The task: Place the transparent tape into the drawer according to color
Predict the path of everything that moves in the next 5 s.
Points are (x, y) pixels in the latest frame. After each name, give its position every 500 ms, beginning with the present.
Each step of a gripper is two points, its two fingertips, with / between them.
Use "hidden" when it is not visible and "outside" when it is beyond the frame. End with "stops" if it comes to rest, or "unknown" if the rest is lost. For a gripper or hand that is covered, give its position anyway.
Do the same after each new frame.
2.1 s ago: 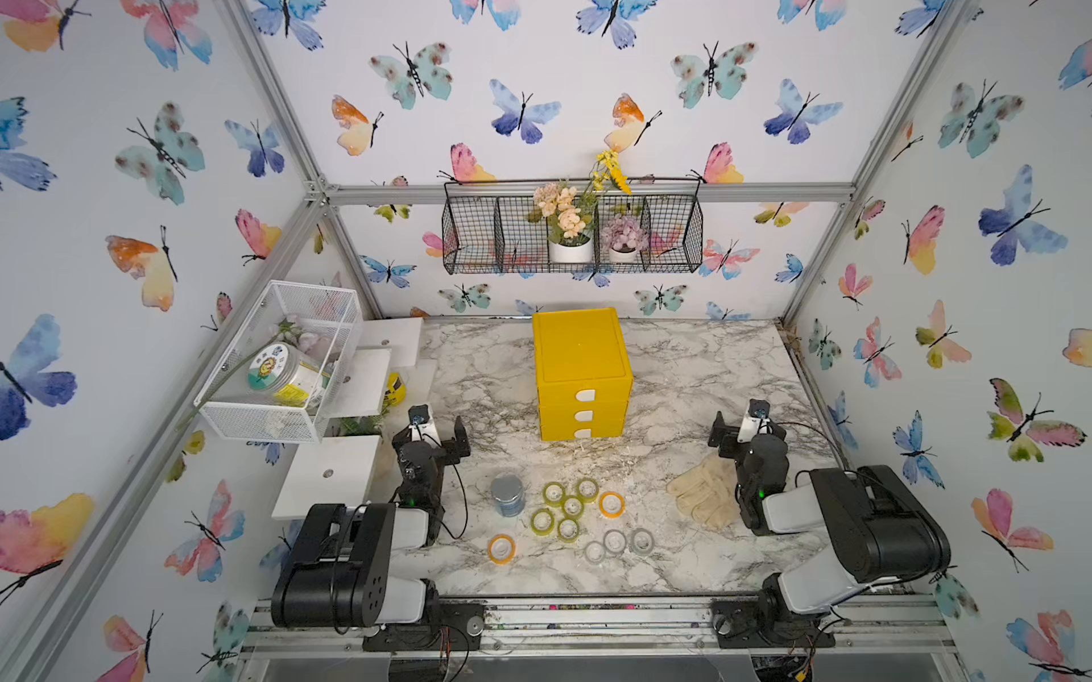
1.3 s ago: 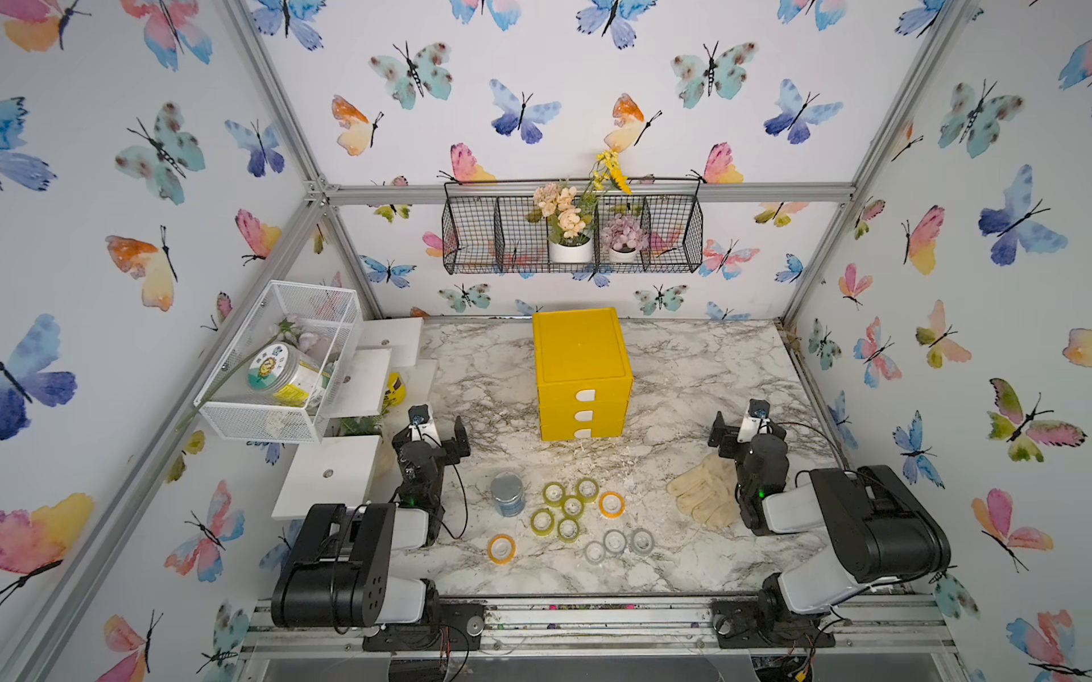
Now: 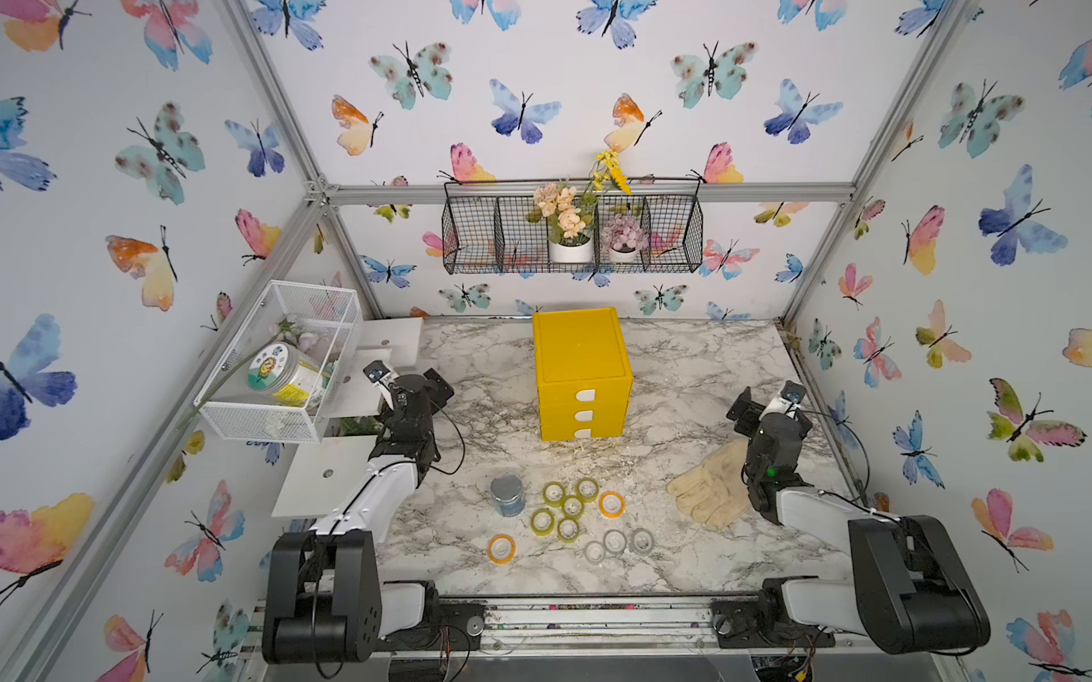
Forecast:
robot's left gripper: (397, 400)/(432, 373) (428, 370)/(458, 347) (458, 363)/(488, 345) (489, 356)/(521, 343) (519, 354)/(552, 349) (525, 367)/(556, 363) (530, 375)/(563, 368) (519, 346)/(553, 339) (523, 351)/(556, 345) stops
robot's right gripper: (751, 386)/(793, 406) (733, 381)/(761, 403) (670, 397)/(689, 404) (628, 415)/(644, 414) (619, 394)/(636, 393) (611, 362)/(630, 362) (618, 347)/(640, 352) (615, 376)/(623, 389) (603, 363)/(606, 378) (595, 357)/(597, 371) (594, 359)/(595, 373)

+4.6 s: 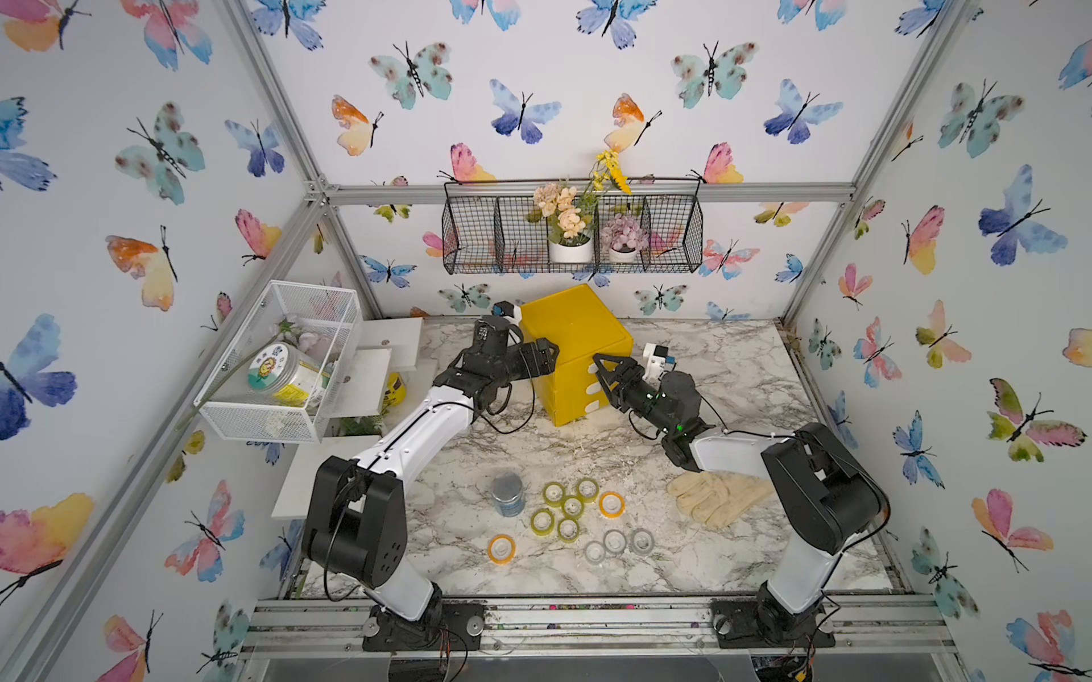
yellow drawer with white handle: (578, 341) (578, 341) (578, 341) (579, 343) (584, 350) (602, 373) (611, 385) stops
robot's left gripper: (526, 355)/(557, 349) (527, 356)/(558, 350) (529, 358)/(559, 353) (530, 358)/(559, 353) (531, 359)/(560, 353) (531, 359)/(561, 353) (531, 359)/(563, 352) (514, 350)/(548, 342) (492, 437)/(526, 428) (491, 448)/(525, 438) (491, 454)/(526, 444)
robot's right gripper: (594, 356)/(595, 370) (593, 358)/(594, 372) (593, 356)/(594, 370) (593, 358)/(594, 368) (603, 370)/(603, 378) (627, 400)/(627, 408) (638, 408)/(639, 423) (655, 426)/(669, 437) (646, 503)/(667, 506) (634, 519)/(659, 513) (631, 540)/(656, 530)

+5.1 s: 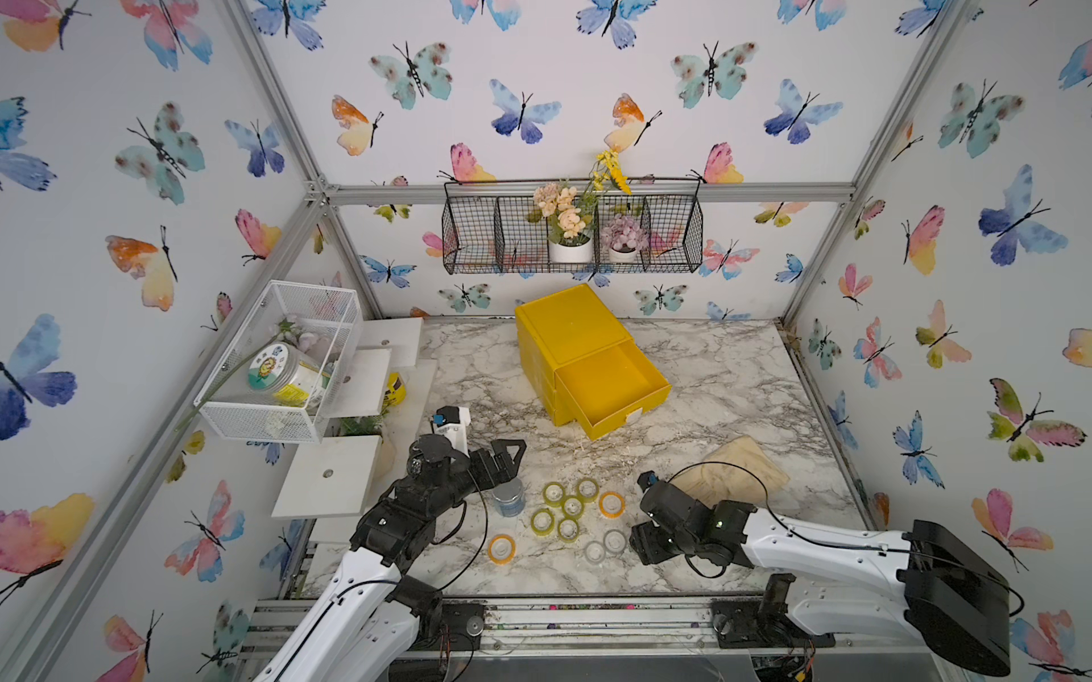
clear tape roll: (642, 540) (638, 540) (625, 525) (602, 450) hidden (616, 392) stops
robot's left gripper: (491, 455)/(526, 445) (492, 461)/(526, 450) (492, 461)/(526, 450) (492, 460)/(526, 450) (492, 453)/(527, 444) (494, 455)/(529, 448) (502, 460)/(537, 455) (526, 480)/(562, 483) (565, 514)/(604, 537) (581, 536)/(609, 559) (577, 549)/(602, 574)
robot's right gripper: (630, 540)/(655, 530) (629, 541)/(649, 533) (622, 528)/(640, 520) (587, 468)/(604, 454) (608, 375)/(628, 370) (605, 375)/(629, 370) (605, 361)/(631, 356) (630, 404)/(650, 394) (651, 475)/(669, 467) (657, 477)/(677, 472) (658, 475)/(679, 470)

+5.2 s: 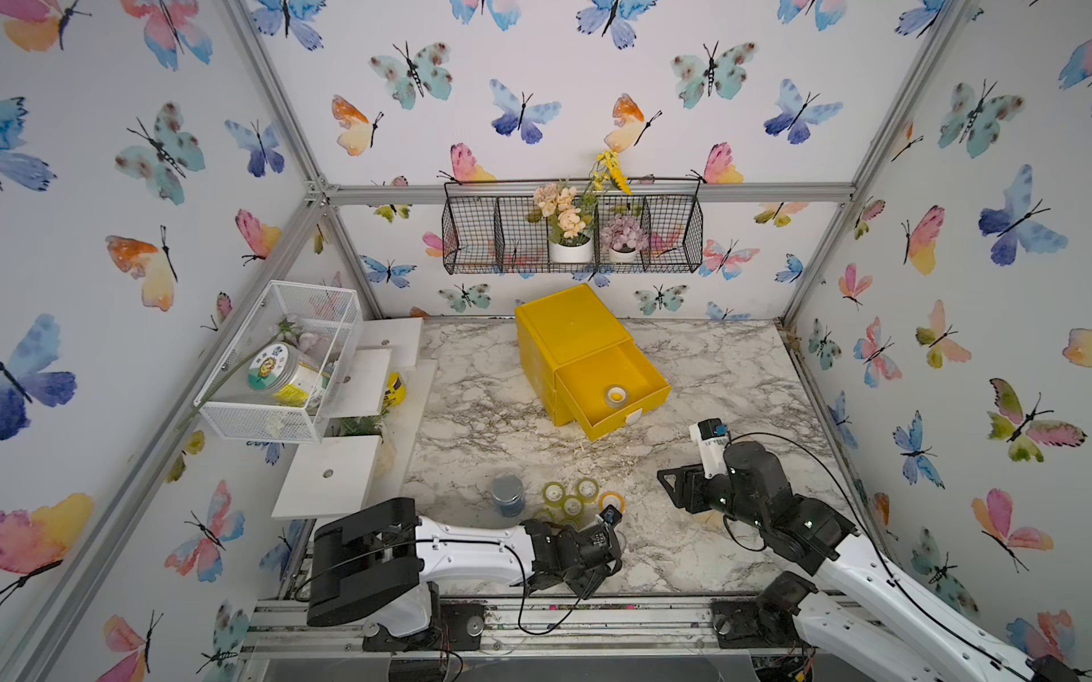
robot's left gripper: (578, 551)/(601, 575) (586, 545)/(606, 566) (586, 548)/(601, 563) (589, 511)/(607, 525) (583, 409)/(604, 419) (601, 389)/(619, 397) (594, 377)/(625, 391) (588, 377)/(632, 395) (554, 428)/(595, 443) (530, 441)/(573, 451) (521, 447)/(565, 456)
robot's right gripper: (658, 475)/(679, 470) (659, 471)/(679, 467) (661, 469)/(682, 465) (660, 469)/(682, 465) (660, 466)/(681, 462) (660, 466)/(681, 463) (660, 467)/(681, 464) (650, 487)/(672, 482) (634, 520)/(654, 512) (614, 542)/(636, 527) (601, 545)/(623, 528)

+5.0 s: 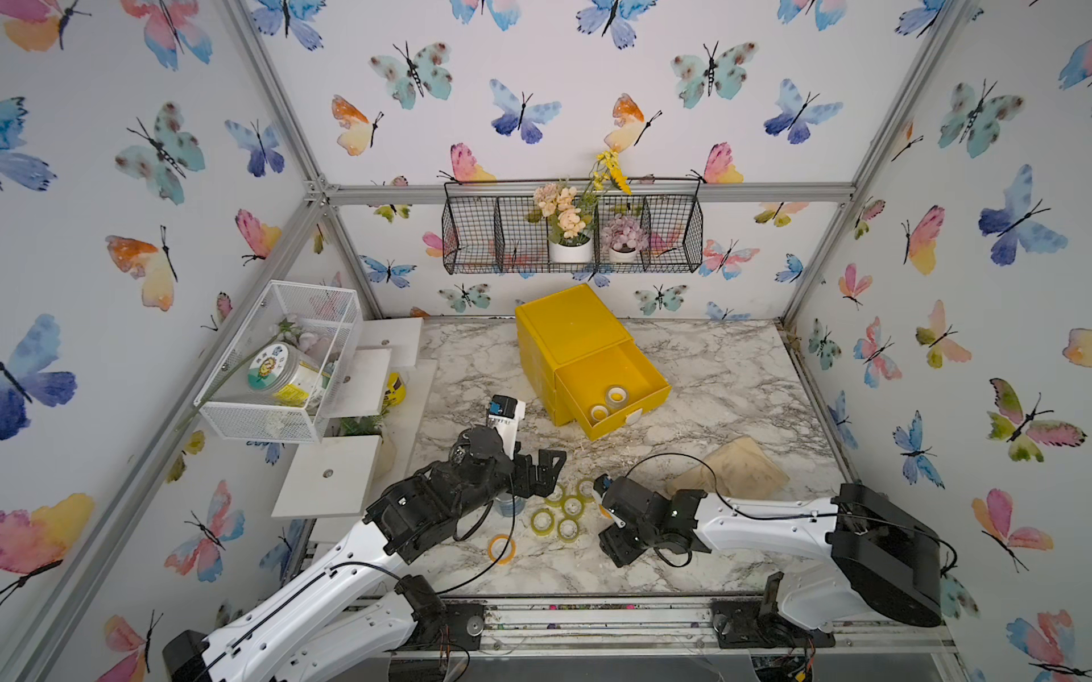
clear tape roll: hidden hidden hidden hidden hidden hidden hidden (582, 471) (575, 414) (574, 375) (577, 373)
robot's left gripper: (521, 447)/(565, 456) (517, 447)/(562, 455) (517, 447)/(561, 455) (516, 451)/(560, 459) (515, 453)/(559, 461) (515, 453)/(559, 461) (514, 453)/(559, 461) (505, 452)/(551, 457) (497, 429)/(545, 431) (501, 385)/(547, 379) (510, 365)/(548, 359)
robot's right gripper: (601, 545)/(623, 528) (599, 545)/(620, 527) (604, 544)/(620, 530) (600, 541)/(621, 523) (604, 546)/(628, 527) (606, 540)/(629, 522) (604, 539)/(620, 525) (580, 512)/(595, 498) (592, 394)/(612, 384) (592, 381)/(611, 374) (613, 406)/(632, 400)

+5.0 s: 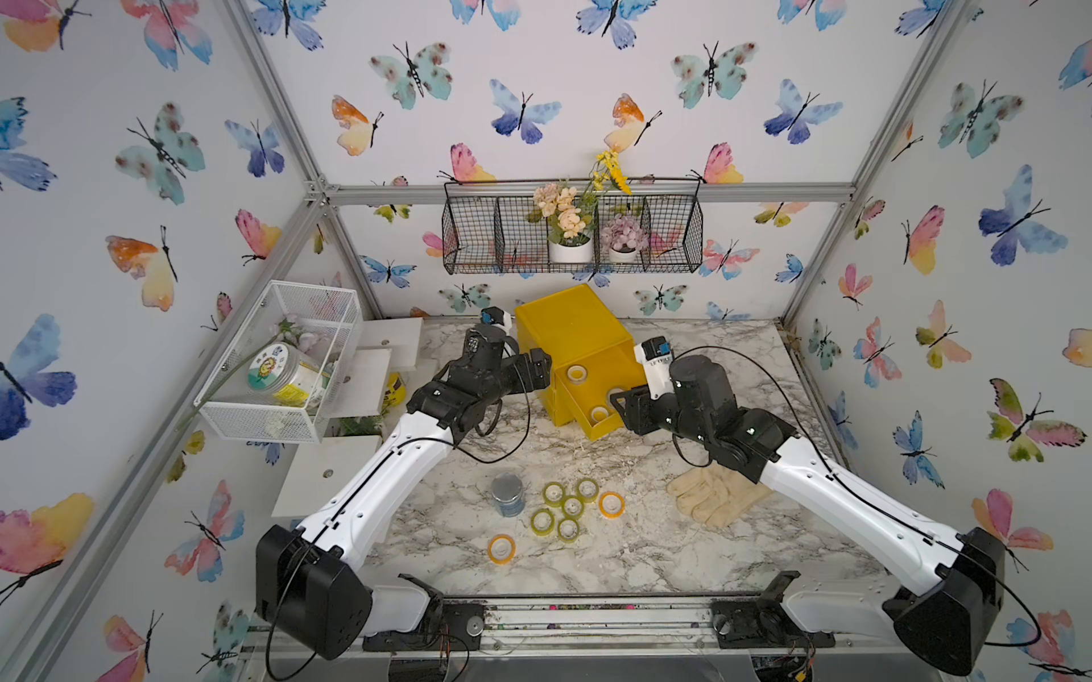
yellow drawer with white handle: (611, 385) (603, 376) (588, 358) (576, 343) stops
robot's left gripper: (510, 365)/(549, 359) (516, 367)/(553, 362) (521, 370)/(556, 365) (524, 371)/(559, 367) (525, 378)/(562, 374) stops
robot's right gripper: (612, 401)/(631, 394) (614, 424)/(631, 421) (594, 382)/(611, 380) (580, 369)/(598, 366) (593, 390)/(611, 391) (592, 387)/(598, 397) (591, 386)/(595, 398) (591, 378)/(594, 390) (590, 381)/(593, 392) (590, 377)/(592, 387) (595, 386)/(596, 394)

